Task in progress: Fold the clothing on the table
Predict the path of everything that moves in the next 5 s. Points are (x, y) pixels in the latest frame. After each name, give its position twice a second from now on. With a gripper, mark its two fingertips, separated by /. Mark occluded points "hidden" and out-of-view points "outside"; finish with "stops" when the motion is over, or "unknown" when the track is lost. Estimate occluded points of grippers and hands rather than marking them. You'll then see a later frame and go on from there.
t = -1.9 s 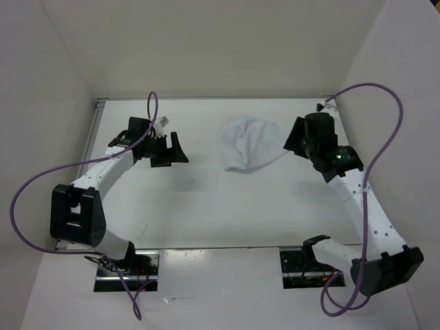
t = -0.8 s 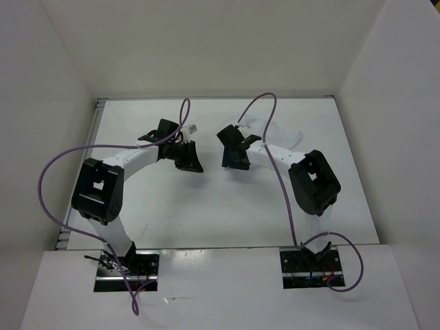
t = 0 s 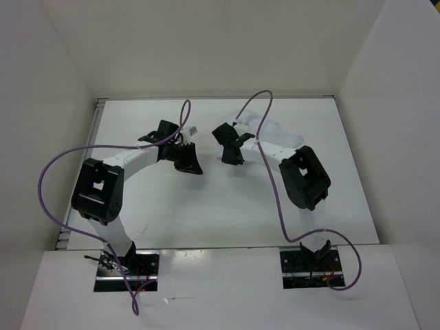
white skirt: (252, 140) (252, 138) (250, 145) (247, 167) (253, 181) (260, 184) (260, 184) (260, 184) (257, 182) (232, 166) (246, 153)
robot's left gripper: (201, 173)/(202, 173) (201, 173)/(203, 173) (200, 173)/(202, 173) (197, 171)/(198, 170) (193, 168)/(195, 168) (193, 168)/(195, 168) (193, 169)/(195, 169) (193, 171)/(195, 171) (192, 172)/(194, 171) (178, 165)/(180, 164) (176, 165)/(178, 164)
robot's right gripper: (231, 161)/(231, 161) (226, 145)/(236, 147) (230, 153)/(230, 153) (251, 105)/(251, 105) (264, 150)/(275, 153) (254, 140)/(264, 138) (252, 150)/(259, 147) (256, 152)/(258, 151) (248, 145)/(248, 145) (238, 124)/(238, 124) (228, 118)/(228, 118)

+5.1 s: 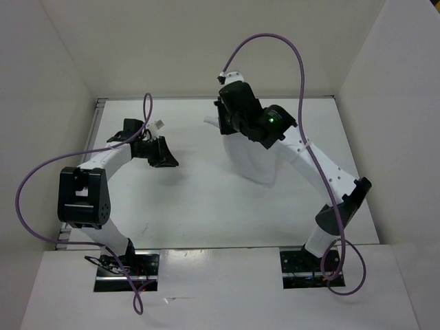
white skirt: (250, 151) (226, 164) (230, 173) (241, 181) (246, 184) (246, 184) (245, 184) (243, 184) (241, 180) (240, 169) (238, 173)
robot's left gripper: (176, 165)/(178, 164) (176, 165)/(178, 164) (177, 161)/(180, 160) (200, 164)/(201, 163) (203, 164)/(205, 163) (202, 164)/(204, 163) (201, 165)/(204, 164) (197, 164)/(200, 163) (181, 156)/(184, 154) (181, 157)/(184, 155) (208, 149)/(215, 150)
robot's right gripper: (222, 122)/(222, 122) (243, 102)/(243, 102) (267, 153)/(278, 154) (267, 140)/(279, 140) (269, 140)/(277, 139) (268, 140)/(276, 139) (265, 143)/(269, 142) (268, 145)/(268, 145) (222, 133)/(222, 133) (277, 144)/(277, 144) (280, 150)/(280, 150)

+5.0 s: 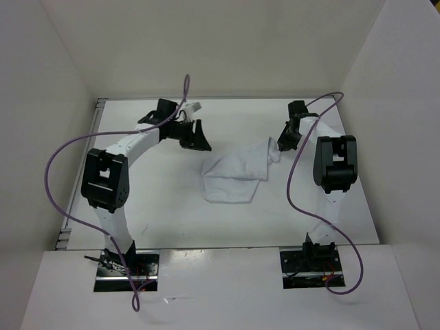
white skirt: (238, 173) (238, 173) (238, 173) (238, 173) (236, 170) (235, 161) (233, 141) (233, 126) (236, 120) (240, 117) (245, 131)
robot's left gripper: (205, 150)/(211, 150) (234, 159)/(241, 169) (255, 168)/(258, 178) (254, 171)/(256, 180) (253, 173)/(253, 173) (224, 128)/(224, 128) (205, 106)/(205, 106) (190, 90)/(190, 90) (188, 89)/(188, 89) (190, 65)/(190, 65) (191, 78)/(191, 78)
robot's right gripper: (280, 150)/(280, 150) (281, 149)/(281, 149) (283, 146)/(283, 146) (282, 146)/(282, 146) (282, 146)/(282, 146) (281, 144)/(281, 144) (280, 114)/(280, 114) (283, 87)/(283, 87) (290, 82)/(290, 82) (287, 69)/(287, 69) (301, 59)/(301, 59)

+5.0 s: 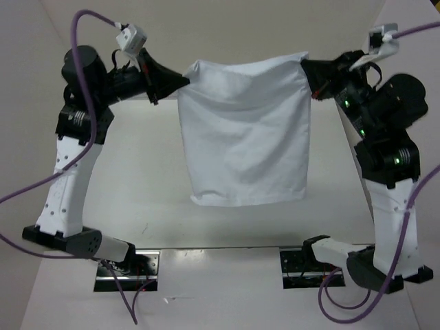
white skirt: (245, 131) (236, 105) (231, 124) (227, 130) (222, 110) (220, 108) (217, 183) (215, 195) (216, 198) (218, 201) (217, 197)
robot's left gripper: (191, 78)/(191, 78) (189, 66)/(189, 66) (184, 96)/(184, 96) (180, 104)/(180, 104) (185, 82)/(185, 82) (181, 108)/(181, 108) (177, 174)/(177, 174) (177, 178)/(177, 178) (184, 182)/(184, 182) (186, 188)/(186, 188) (186, 178)/(186, 178)
robot's right gripper: (301, 59)/(301, 59) (278, 53)/(278, 53) (278, 73)/(278, 73) (277, 89)/(277, 89) (266, 74)/(266, 74) (265, 106)/(265, 106) (257, 176)/(257, 176) (253, 178)/(253, 178) (261, 195)/(261, 195) (261, 199)/(261, 199) (258, 190)/(258, 190)

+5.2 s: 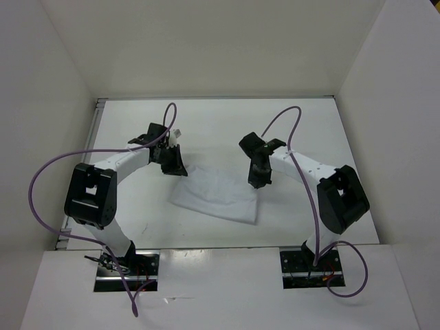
white skirt: (217, 194) (219, 185) (219, 180) (219, 179) (219, 179) (219, 180) (219, 174) (218, 167) stops
robot's left gripper: (186, 174)/(186, 174) (187, 165)/(187, 165) (188, 160)/(188, 160) (175, 154)/(187, 151) (170, 177)/(182, 174) (171, 181)/(182, 178) (172, 180)/(184, 177) (176, 164)/(188, 160) (173, 159)/(185, 156) (171, 163)/(184, 160) (171, 163)/(184, 160)
robot's right gripper: (257, 187)/(257, 187) (259, 174)/(259, 174) (260, 165)/(260, 165) (258, 158)/(270, 160) (258, 185)/(269, 188) (253, 186)/(260, 189) (249, 177)/(254, 180) (253, 160)/(262, 163) (255, 163)/(263, 166) (258, 153)/(267, 156) (254, 165)/(262, 169)

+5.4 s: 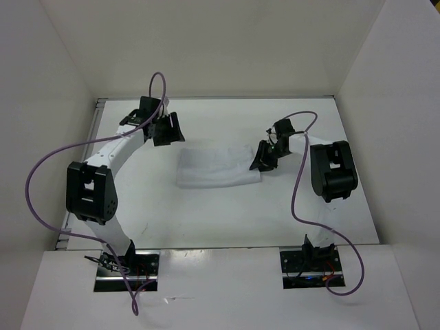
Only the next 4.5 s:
white skirt: (218, 167) (217, 167) (217, 167) (215, 165) (212, 163) (209, 160) (206, 161) (203, 163) stops
robot's left gripper: (171, 143)/(184, 140) (205, 158)/(212, 157) (222, 182)/(222, 182) (225, 188)/(225, 188) (218, 178)/(218, 178) (189, 172)/(189, 172) stops
robot's right gripper: (250, 169)/(254, 171) (251, 173)/(251, 173) (251, 173)/(251, 173) (252, 172)/(252, 172) (251, 156)/(251, 156) (235, 145)/(235, 145) (222, 142)/(222, 142) (202, 157)/(202, 157) (196, 162)/(196, 162) (191, 161)/(191, 161)

